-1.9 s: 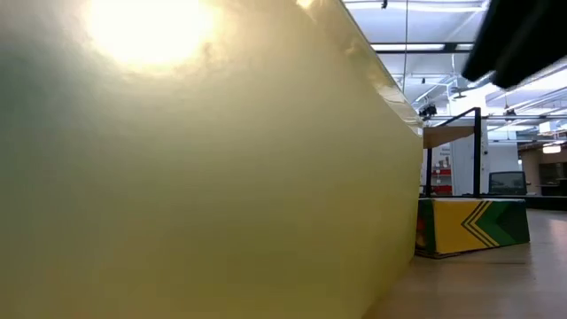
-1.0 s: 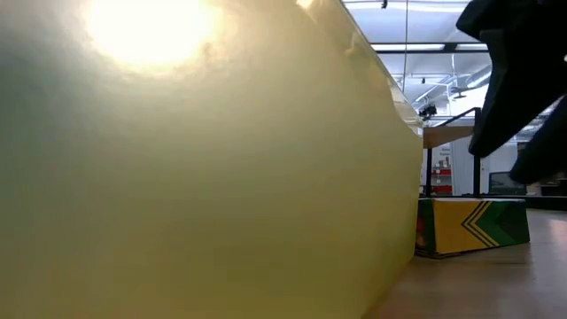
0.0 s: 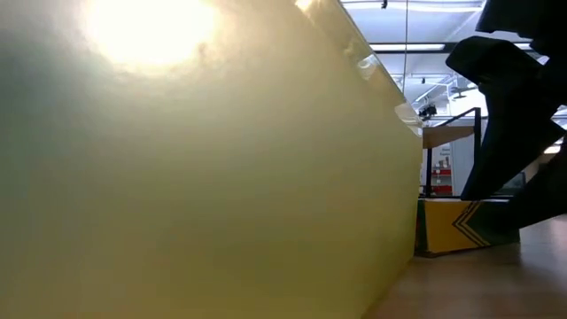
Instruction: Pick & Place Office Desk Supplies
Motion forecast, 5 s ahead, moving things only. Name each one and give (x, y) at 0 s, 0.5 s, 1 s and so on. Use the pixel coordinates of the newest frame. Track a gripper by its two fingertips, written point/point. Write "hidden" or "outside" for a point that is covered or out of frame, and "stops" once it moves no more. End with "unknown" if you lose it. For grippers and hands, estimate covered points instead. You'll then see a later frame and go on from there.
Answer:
yellow and green crayon box: (453, 226) (445, 225) (439, 224) (437, 224) (435, 224) (433, 224) stops
robot's right gripper: (498, 233)/(474, 211) (489, 225)/(484, 220) (488, 225)/(488, 225) (487, 226)/(487, 225) (488, 229)/(474, 215) (493, 236)/(466, 210) (471, 188)/(448, 164) (444, 50)/(450, 63) (460, 136)/(468, 139) (448, 109)/(457, 114) (415, 74)/(421, 88)

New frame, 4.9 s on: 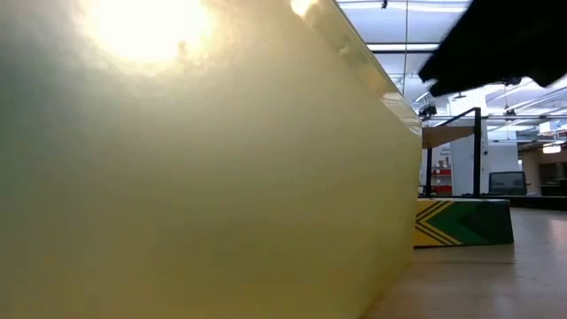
yellow and green crayon box: (430, 223) (430, 223) (430, 223) (425, 222) (422, 217) (403, 211) (396, 208) stops
robot's right gripper: (426, 84)/(435, 96) (383, 107)/(392, 120) (413, 160)/(427, 171) (409, 207)/(425, 213) (413, 208)/(424, 210) (391, 199)/(398, 199) (363, 150)/(370, 151) (394, 120)/(400, 121) (407, 121)/(413, 122) (410, 121)/(415, 122) (416, 129)/(424, 130)

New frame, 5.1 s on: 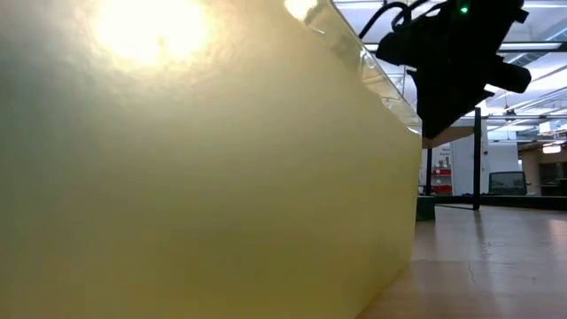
robot's left gripper: (127, 150)/(119, 151) (127, 150)/(119, 151) (127, 150)/(119, 151) (127, 150)/(119, 151) (127, 148)/(120, 145) (134, 132)/(134, 120) (137, 121)/(138, 106) (160, 110)/(161, 95) (225, 112)/(229, 99) (282, 133)/(290, 120) (320, 151)/(330, 139)
robot's right gripper: (420, 134)/(427, 135) (425, 158)/(432, 158) (419, 160)/(426, 160) (416, 160)/(423, 160) (417, 164)/(424, 163) (419, 167)/(426, 166) (415, 168)/(421, 168) (408, 169)/(414, 169) (407, 175)/(411, 175) (414, 195)/(418, 196) (413, 196)/(418, 197)

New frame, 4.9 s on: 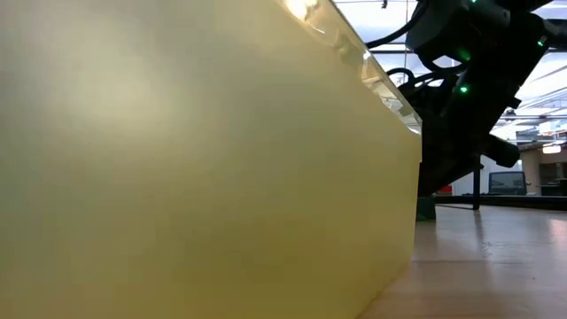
robot's left gripper: (312, 146)/(322, 134) (328, 151)/(337, 140) (329, 169)/(339, 158) (333, 161)/(343, 149) (332, 162)/(342, 151) (331, 163)/(341, 151) (332, 162)/(342, 151) (332, 162)/(342, 151) (333, 162)/(343, 150) (329, 166)/(340, 154) (319, 178)/(350, 141)
robot's right gripper: (413, 196)/(418, 197) (414, 197)/(419, 198) (416, 199)/(421, 200) (417, 200)/(422, 200) (417, 200)/(422, 200) (408, 192)/(413, 193) (397, 183)/(402, 184) stops

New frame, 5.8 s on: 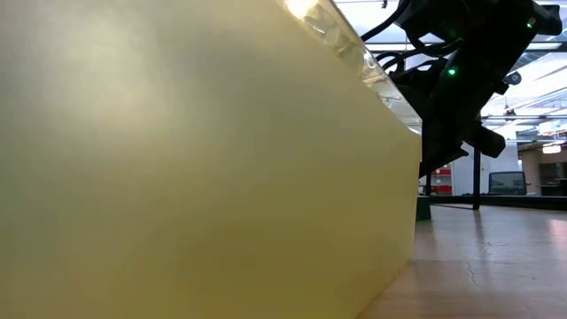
robot's left gripper: (316, 181)/(352, 139) (311, 186)/(348, 146) (311, 186)/(347, 146) (309, 189)/(353, 138) (312, 185)/(354, 135) (320, 176)/(359, 124) (326, 167)/(360, 115) (344, 187)/(382, 133) (326, 202)/(368, 154) stops
robot's right gripper: (396, 181)/(400, 182) (396, 181)/(401, 182) (396, 181)/(401, 182) (396, 181)/(400, 182) (396, 181)/(400, 182) (401, 186)/(405, 186) (407, 193)/(411, 193) (406, 192)/(409, 192) (405, 193)/(409, 193) (406, 197)/(410, 197) (403, 203)/(407, 203)

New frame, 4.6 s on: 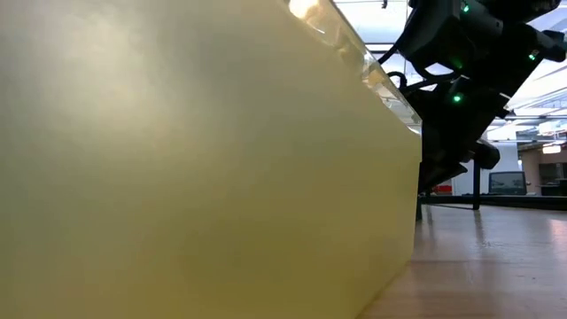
yellow and green crayon box: (384, 208) (384, 208) (386, 208) (393, 208) (397, 208) (389, 208) stops
robot's right gripper: (403, 203)/(407, 203) (403, 203)/(407, 203) (401, 195)/(404, 194) (404, 198)/(407, 198) (421, 202)/(424, 201) (401, 196)/(404, 195) (417, 186)/(419, 186) (418, 192)/(421, 192) (413, 189)/(416, 189) (412, 199)/(415, 199) (418, 200)/(420, 200)

